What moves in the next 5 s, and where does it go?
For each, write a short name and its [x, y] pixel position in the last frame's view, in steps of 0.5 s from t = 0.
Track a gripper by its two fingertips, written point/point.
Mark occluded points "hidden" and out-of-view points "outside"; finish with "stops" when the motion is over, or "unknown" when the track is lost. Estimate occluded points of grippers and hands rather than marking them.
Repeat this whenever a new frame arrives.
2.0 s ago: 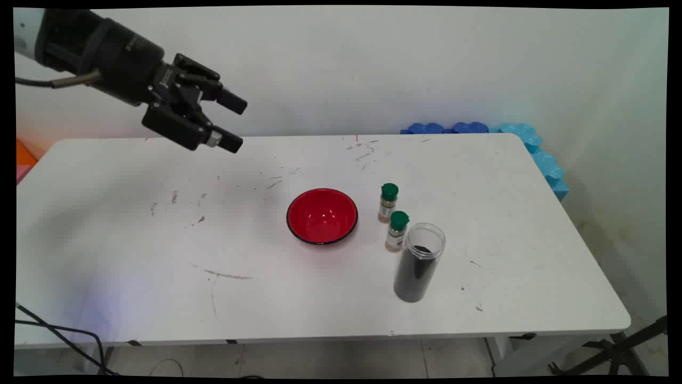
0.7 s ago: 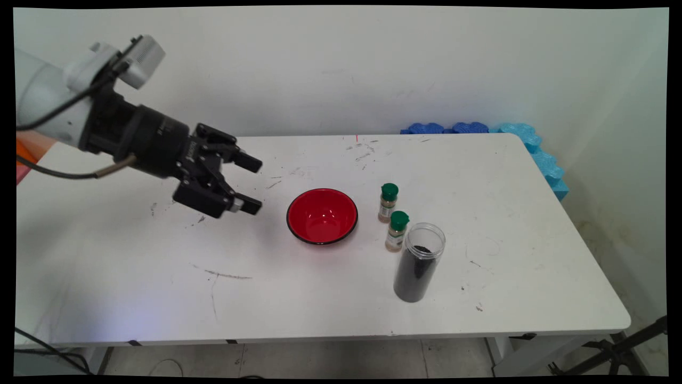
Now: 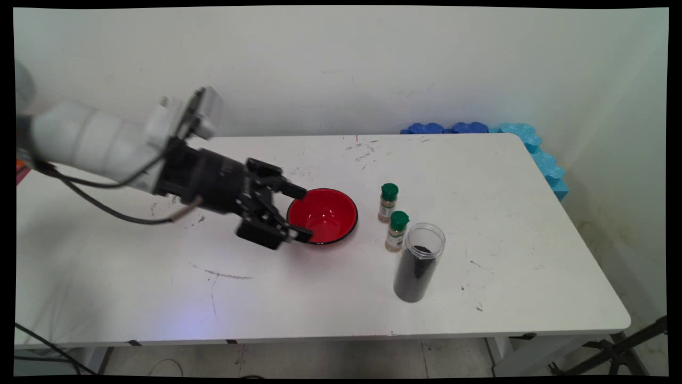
clear jar of black granules: [419, 262] [419, 262] [419, 262] [419, 262] [419, 262] [419, 262] [419, 262] [422, 259] [415, 251] [403, 238] [383, 218]
black two-finger gripper: [310, 237]/[305, 194] [348, 251]/[340, 208] [371, 259]/[362, 216] [393, 266]/[383, 224] [412, 272]/[401, 230] [421, 273]/[410, 231] [429, 273]/[419, 233] [433, 267]/[425, 236] [425, 258]/[419, 227] [413, 244]/[408, 213] [395, 220]/[389, 194]

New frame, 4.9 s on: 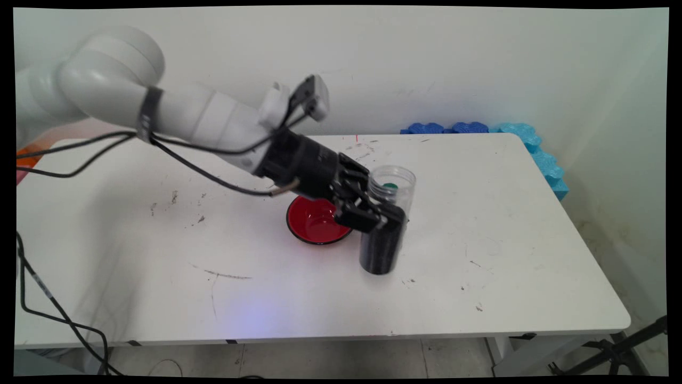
clear jar of black granules: [387, 220] [362, 206] [342, 208] [326, 214] [324, 213] [323, 219] [326, 224] [331, 230] [336, 230] [342, 226] [346, 222]
black two-finger gripper: [399, 222]/[392, 195] [373, 206]/[366, 183] [354, 203]/[348, 188] [340, 203]/[333, 194] [338, 197]/[330, 200] [335, 198]/[324, 210] [336, 201]/[323, 218] [338, 203]/[323, 226] [343, 199]/[327, 225] [347, 194]/[330, 223] [350, 190]/[332, 221]

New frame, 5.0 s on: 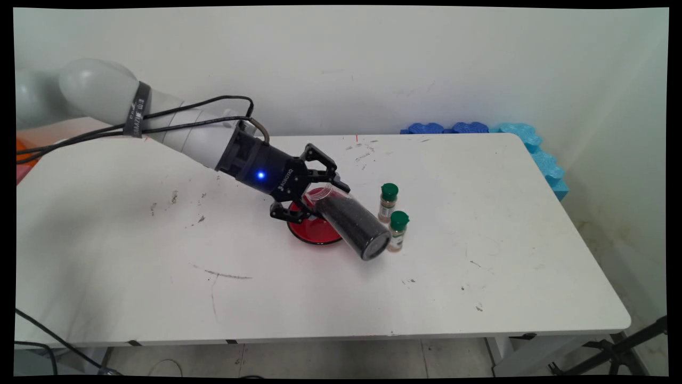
clear jar of black granules: [346, 222] [349, 214] [351, 207] [354, 201] [356, 198] [357, 194] [360, 190] [363, 186] [364, 182] [364, 183] [361, 192]
black two-finger gripper: [350, 190]/[332, 221] [348, 184]/[333, 216] [348, 179]/[334, 213] [351, 176]/[337, 210] [353, 173]/[339, 209] [353, 171]/[340, 207] [354, 167]/[343, 204] [355, 164]/[346, 200] [357, 161]/[347, 197] [357, 162]/[347, 198] [356, 167]/[343, 202]

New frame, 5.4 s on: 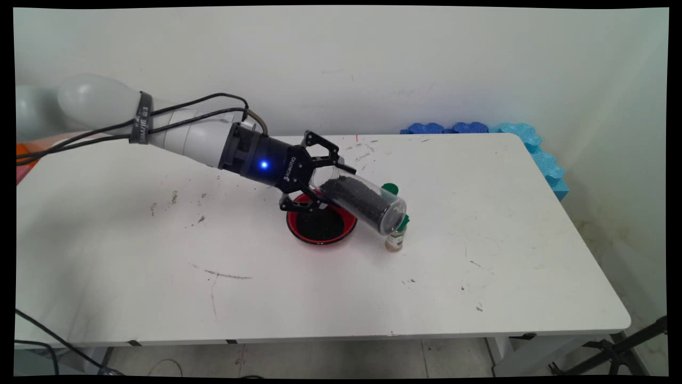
clear jar of black granules: [359, 199] [356, 202] [354, 196] [355, 186] [356, 191] [359, 201] [368, 207] [378, 212] [384, 221] [386, 233] [388, 239]
black two-finger gripper: [355, 172]/[340, 206] [354, 173]/[338, 203] [356, 170]/[340, 192] [363, 163]/[348, 178] [368, 172]/[356, 176] [371, 192]/[362, 181] [380, 204]/[372, 186] [389, 215]/[382, 191] [396, 227]/[389, 199] [398, 240]/[392, 211] [400, 246]/[394, 217]

